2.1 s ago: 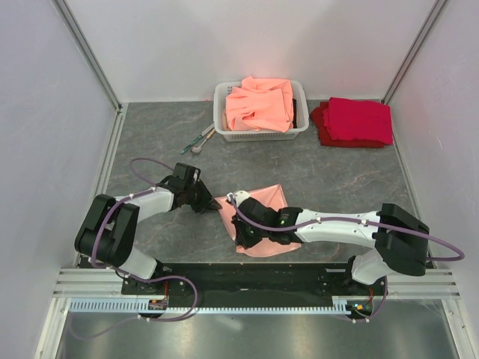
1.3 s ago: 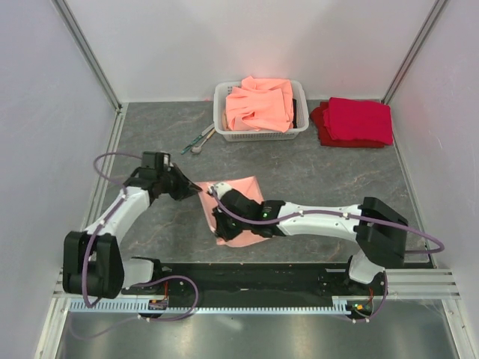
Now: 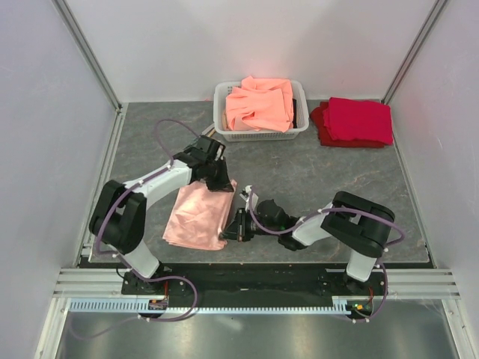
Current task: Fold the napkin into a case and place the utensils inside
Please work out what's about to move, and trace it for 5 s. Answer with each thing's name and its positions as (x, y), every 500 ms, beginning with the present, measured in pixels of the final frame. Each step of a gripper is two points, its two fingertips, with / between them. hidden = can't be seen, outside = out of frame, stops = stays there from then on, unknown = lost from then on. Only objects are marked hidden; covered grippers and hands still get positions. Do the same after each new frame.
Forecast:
pink satin napkin: (200, 215) (209, 216) (209, 216) (210, 215) (210, 216) (210, 216) (210, 216) (210, 217) (218, 214) (233, 208) (243, 204)
robot's left gripper: (232, 189)/(232, 189) (235, 177)/(249, 173) (233, 228)/(243, 230) (226, 240)/(237, 242) (229, 245)/(231, 246) (232, 247)/(232, 247) (231, 247)/(235, 248) (219, 224)/(228, 224) (201, 210)/(210, 208) (218, 202)/(222, 200) (225, 206)/(225, 206)
robot's right gripper: (219, 238)/(220, 238) (254, 232)/(269, 232) (251, 209)/(257, 210) (241, 244)/(247, 244) (235, 247)/(241, 248) (234, 253)/(234, 253) (237, 253)/(241, 254) (227, 248)/(238, 248) (250, 239)/(250, 239) (278, 222)/(291, 224) (274, 189)/(280, 190)

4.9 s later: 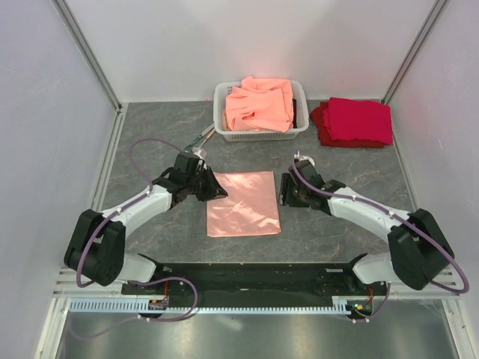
pink satin napkin: (243, 204) (245, 208) (247, 213) (247, 213) (247, 213) (247, 213) (246, 214) (245, 214) (247, 212) stops
robot's left gripper: (226, 195)/(227, 194) (229, 226)/(229, 226) (236, 236)/(238, 236) (186, 187)/(191, 182) (181, 193)/(185, 187) (183, 196)/(187, 191) (183, 196)/(187, 191) (186, 200)/(192, 192) (194, 202)/(202, 191) (200, 203)/(209, 193) (203, 208)/(212, 198)
robot's right gripper: (278, 200)/(291, 201) (265, 184)/(267, 184) (276, 190)/(281, 189) (234, 229)/(243, 223) (212, 253)/(224, 242) (217, 251)/(228, 240) (220, 252)/(229, 243) (224, 244)/(224, 244) (232, 237)/(232, 237) (239, 231)/(239, 231) (238, 230)/(238, 230)

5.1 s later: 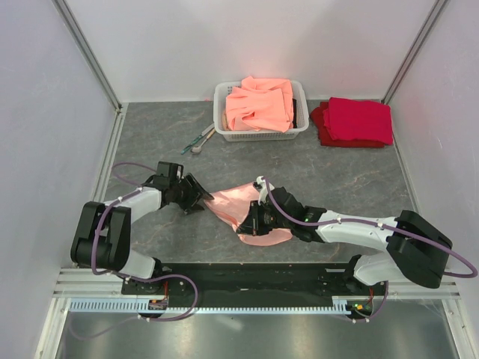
robot's left gripper: (203, 208)/(212, 198) (211, 200)/(212, 200) (213, 191)/(213, 191) (213, 199)/(213, 199) (214, 201)/(214, 201) (213, 199)/(213, 199) (213, 199)/(213, 199) (214, 199)/(214, 199) (227, 191)/(227, 191) (229, 191)/(229, 191) (232, 191)/(232, 191)
robot's right gripper: (238, 231)/(238, 231) (239, 236)/(239, 236) (240, 244)/(240, 244) (236, 250)/(236, 250) (237, 255)/(239, 255) (228, 242)/(240, 238) (230, 204)/(230, 204) (228, 199)/(228, 199) (225, 199)/(225, 199) (232, 198)/(232, 198) (237, 209)/(237, 209)

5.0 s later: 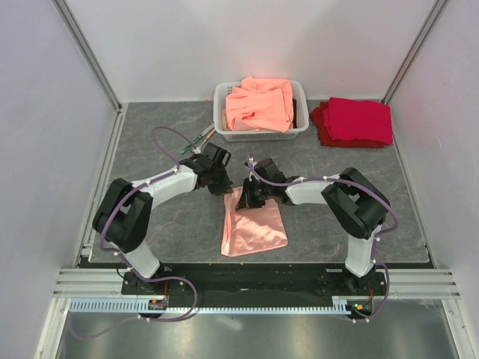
robot's left gripper: (232, 191)/(232, 191) (240, 191)/(240, 191) (240, 191)/(240, 191) (240, 189)/(240, 189) (241, 190)/(241, 190) (241, 190)/(241, 190) (243, 190)/(250, 188) (240, 178)/(249, 175) (243, 194)/(243, 194) (247, 197)/(247, 197) (249, 196)/(249, 196)
robot's right gripper: (237, 209)/(237, 209) (241, 208)/(241, 208) (245, 211)/(254, 211) (230, 236)/(244, 234) (234, 242)/(242, 240) (244, 243)/(244, 243) (252, 244)/(252, 244) (255, 243)/(255, 243) (255, 241)/(256, 241) (252, 203)/(261, 203) (255, 194)/(257, 194)

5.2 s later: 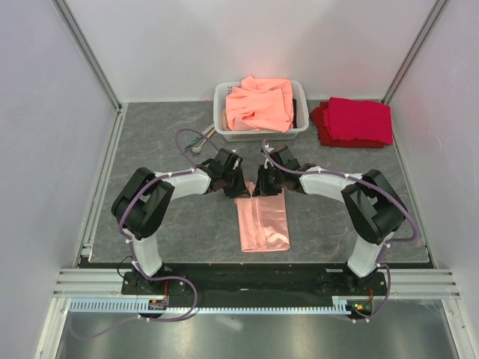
robot's left gripper: (250, 196)/(250, 196) (250, 195)/(250, 195) (247, 189)/(247, 189) (242, 189)/(242, 189) (247, 186)/(252, 185) (248, 186)/(254, 185) (249, 186)/(253, 186) (254, 188)/(254, 188) (258, 185)/(258, 185) stops
robot's right gripper: (254, 195)/(256, 195) (251, 196)/(255, 196) (252, 195)/(252, 195) (257, 192)/(257, 192) (261, 192)/(263, 192) (267, 187)/(268, 188) (266, 188)/(266, 188) (264, 189)/(264, 189) (264, 188)/(264, 188) (269, 188)/(270, 188) (259, 214)/(259, 214)

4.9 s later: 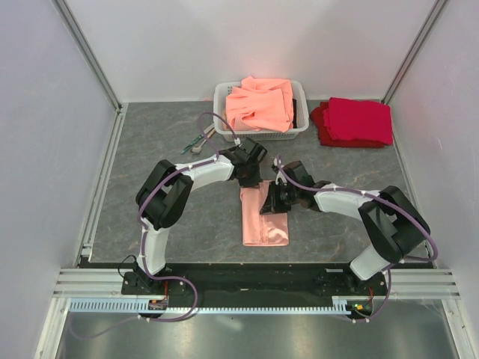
robot's left gripper: (258, 187)/(258, 187) (256, 187)/(265, 186) (253, 196)/(253, 196) (249, 221)/(249, 221) (248, 226)/(248, 226) (247, 241)/(247, 241) (247, 242)/(247, 242) (247, 242)/(247, 242) (246, 242)/(246, 242) (240, 215)/(240, 215) (242, 192)/(242, 192)
robot's right gripper: (261, 212)/(261, 212) (259, 215)/(259, 215) (258, 215)/(258, 215) (259, 215)/(259, 215) (258, 214)/(258, 214) (258, 215)/(258, 215) (257, 210)/(257, 210) (243, 211)/(243, 211) (238, 206)/(238, 206) (245, 207)/(245, 207) (239, 227)/(239, 227)

